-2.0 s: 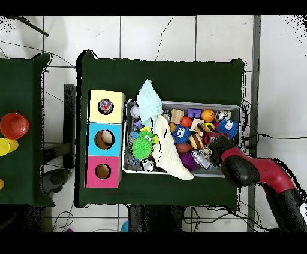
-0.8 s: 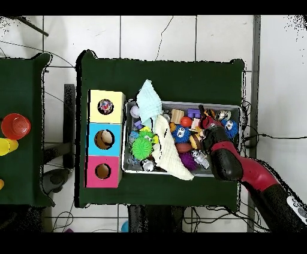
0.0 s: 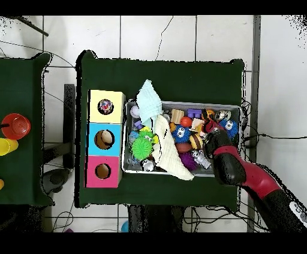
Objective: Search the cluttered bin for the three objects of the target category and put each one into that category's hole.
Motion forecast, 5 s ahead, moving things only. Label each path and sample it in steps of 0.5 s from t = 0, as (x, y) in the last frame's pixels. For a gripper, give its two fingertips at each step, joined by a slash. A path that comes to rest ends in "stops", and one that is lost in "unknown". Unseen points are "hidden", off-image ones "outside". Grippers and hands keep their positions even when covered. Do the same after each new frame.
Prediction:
colourful patterned toy shoe: (207, 153) (207, 153) (207, 153) (207, 153) (207, 153) (207, 153) (207, 153) (207, 153) (205, 152) (202, 153) (199, 155)
red plastic cup: (16, 126) (16, 126) (13, 126) (10, 125) (7, 124) (14, 121) stops
right gripper: (203, 110)/(214, 114) (202, 119)/(213, 124) (191, 137)/(201, 133) (194, 148)/(201, 142) (198, 156)/(206, 150) (205, 159)/(212, 152) (213, 157)/(219, 151) (213, 157)/(220, 150) (209, 155)/(215, 149) (204, 156)/(210, 149) (197, 157)/(203, 150)
left gripper: (9, 125)/(2, 137) (13, 128)/(5, 138) (12, 128)/(6, 138) (10, 129)/(5, 136) (6, 130)/(4, 136) (13, 132)/(7, 136) (13, 133)/(6, 137) (12, 133)/(5, 137) (9, 130)/(3, 137) stops

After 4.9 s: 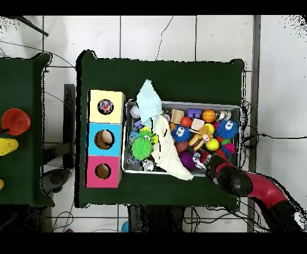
colourful patterned toy shoe: (200, 155) (196, 154) (195, 154) (193, 152) (193, 151) (196, 148) (198, 133) (199, 119) (188, 108) (177, 102) (168, 99)
red plastic cup: (16, 122) (10, 126) (9, 127) (12, 127) (14, 127) (16, 126) (15, 123) (13, 120) (6, 114) (1, 111) (1, 109)
right gripper: (198, 157)/(204, 150) (194, 158)/(200, 150) (193, 157)/(199, 149) (193, 156)/(197, 148) (193, 154)/(197, 147) (194, 150)/(200, 145) (196, 133)/(203, 128) (194, 115)/(203, 112) (183, 104)/(192, 103) (172, 97)/(181, 97) (163, 94)/(173, 94)
left gripper: (9, 130)/(3, 137) (8, 131)/(4, 138) (5, 131)/(3, 139) (7, 126)/(5, 137) (9, 124)/(7, 135) (9, 123)/(6, 133) (5, 119)/(1, 128) outside outside outside outside

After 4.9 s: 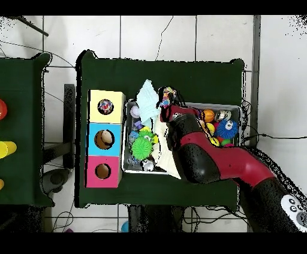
colourful patterned toy shoe: (168, 99) (169, 98) (171, 99) (172, 95) (168, 91) (158, 89) (148, 88) (140, 87) (134, 83) (128, 79) (121, 74)
right gripper: (163, 94)/(173, 94) (164, 94)/(174, 94) (166, 94)/(176, 94) (166, 90)/(176, 91) (163, 86)/(172, 87) (153, 84)/(163, 86) (143, 84)/(153, 85) (135, 82)/(144, 84) (129, 79)/(138, 80) (123, 74)/(132, 76) (117, 69)/(126, 71)

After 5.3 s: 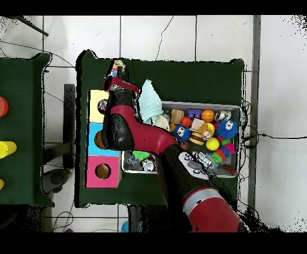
colourful patterned toy shoe: (116, 71) (115, 72) (115, 72) (113, 70) (110, 73) (107, 83) (104, 92) (102, 96) (101, 97) (101, 98) (100, 100)
right gripper: (112, 66)/(121, 69) (111, 68)/(120, 70) (111, 67)/(120, 70) (109, 66)/(118, 69) (106, 69)/(115, 72) (103, 80)/(112, 83) (100, 90)/(109, 92) (98, 94)/(107, 97) (98, 95)/(107, 98) (98, 96)/(106, 99) (97, 98)/(106, 101)

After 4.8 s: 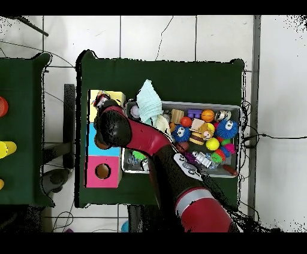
colourful patterned toy shoe: (101, 99) (100, 102) (100, 106) (100, 110) (101, 117) (100, 117) (101, 113) (105, 109) stops
red plastic cup: (1, 107) (1, 107) (1, 107) (1, 107) (1, 107) (1, 106) (1, 103) (2, 98) (0, 93) hidden hidden
right gripper: (97, 97)/(106, 100) (97, 100)/(106, 103) (97, 103)/(106, 107) (98, 107)/(107, 110) (98, 113)/(107, 117) (98, 114)/(107, 117) (99, 111)/(107, 114) (101, 107)/(109, 110) stops

